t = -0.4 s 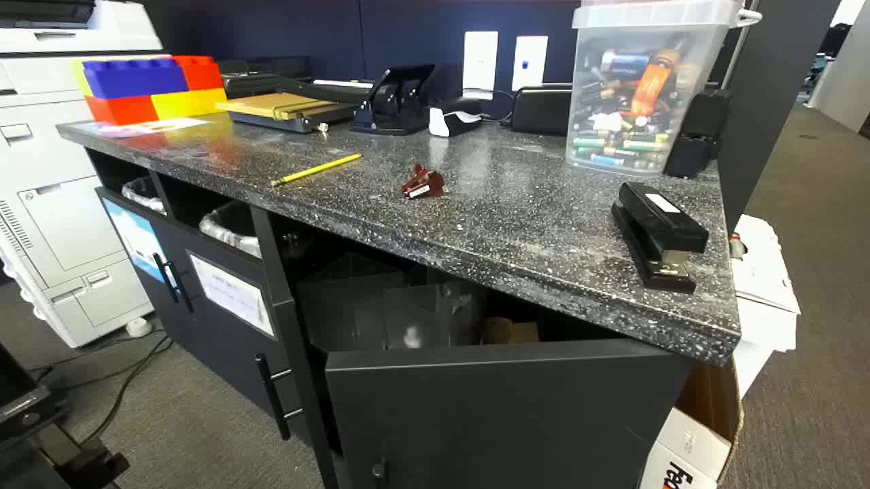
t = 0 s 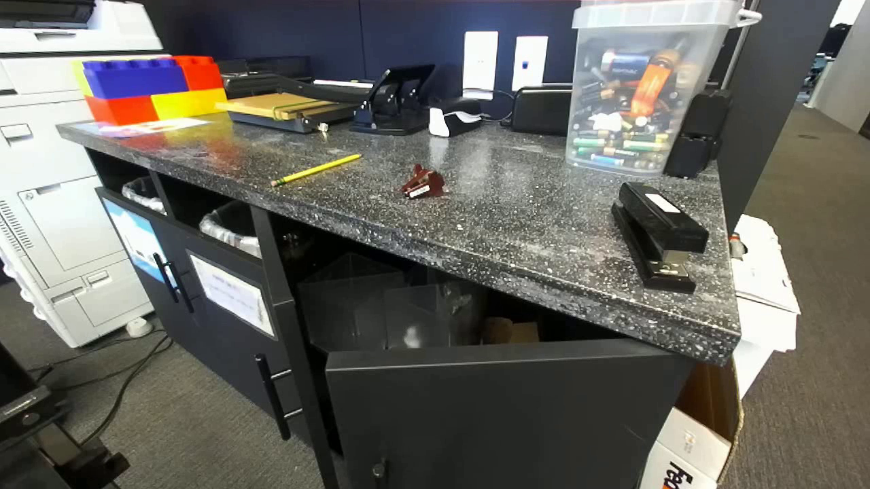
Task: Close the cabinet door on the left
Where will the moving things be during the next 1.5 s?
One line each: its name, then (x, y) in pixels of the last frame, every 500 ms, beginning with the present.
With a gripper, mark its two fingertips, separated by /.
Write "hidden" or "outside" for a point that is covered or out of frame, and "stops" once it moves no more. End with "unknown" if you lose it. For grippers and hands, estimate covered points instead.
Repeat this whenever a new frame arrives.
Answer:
black robot gripper: outside (86, 182)/(92, 179) (150, 283)/(155, 277) (224, 324)/(227, 317)

